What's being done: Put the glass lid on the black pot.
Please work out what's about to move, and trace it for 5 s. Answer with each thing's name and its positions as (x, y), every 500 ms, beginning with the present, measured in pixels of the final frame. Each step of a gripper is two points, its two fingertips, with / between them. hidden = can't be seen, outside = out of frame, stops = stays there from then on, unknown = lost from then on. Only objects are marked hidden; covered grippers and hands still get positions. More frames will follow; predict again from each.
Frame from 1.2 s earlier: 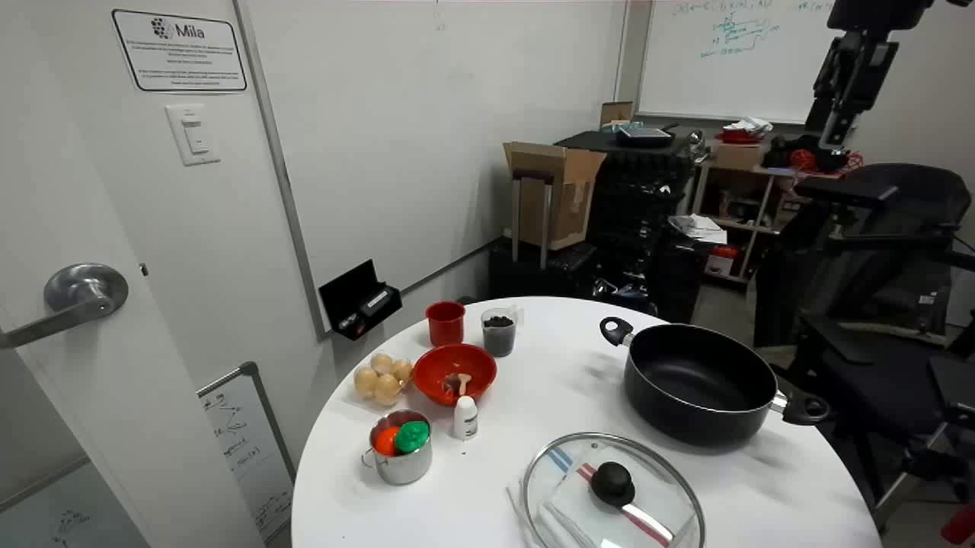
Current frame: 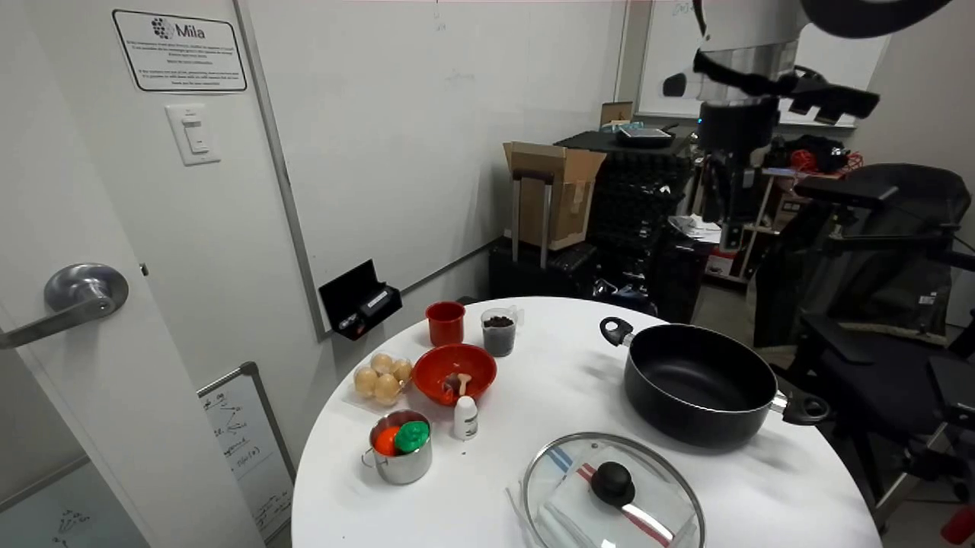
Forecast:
glass lid with black knob: (614, 499) (614, 499) (614, 499) (614, 499) (614, 499) (613, 499) (612, 499) (611, 499) (609, 494) (605, 473) (602, 437)
gripper: (710, 220)/(727, 248) (646, 294)/(667, 327) (622, 361)/(650, 400) (607, 408)/(643, 447) (595, 442)/(635, 480) (593, 453)/(637, 488) (597, 463)/(639, 496) (596, 466)/(620, 486) (596, 463)/(619, 483) (595, 442)/(619, 463) (585, 395)/(606, 416)

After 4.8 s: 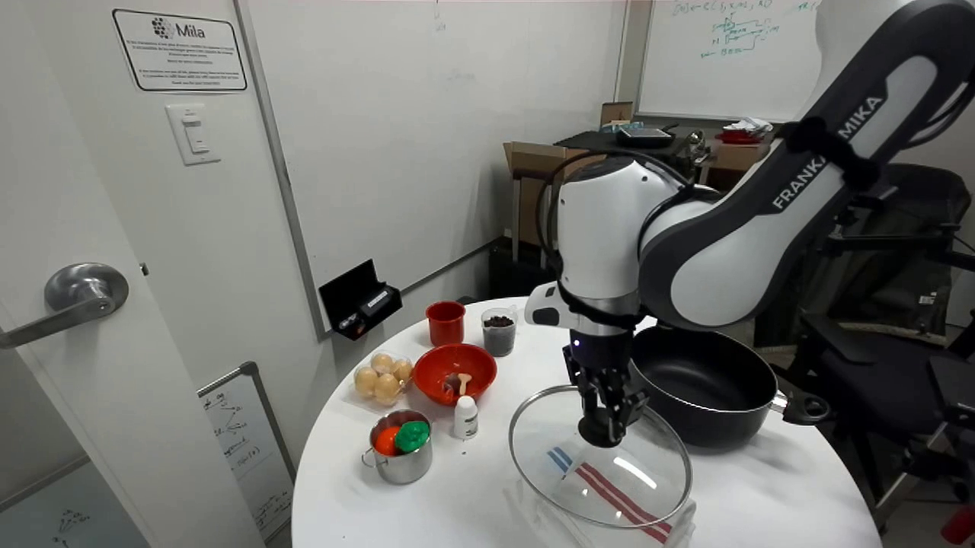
glass lid with black knob: (600, 454) (606, 411) (621, 384) (640, 374) (657, 370) (675, 367) (688, 362) (698, 359) (703, 362) stops
gripper: (590, 416)/(613, 436) (590, 371)/(608, 392) (619, 353)/(630, 371) (643, 342)/(647, 356) (667, 344)/(665, 356) (681, 344)/(675, 355) (695, 339)/(685, 349) (706, 337)/(694, 346) (711, 341)/(697, 349) (718, 344)/(703, 351) (723, 336)/(700, 346)

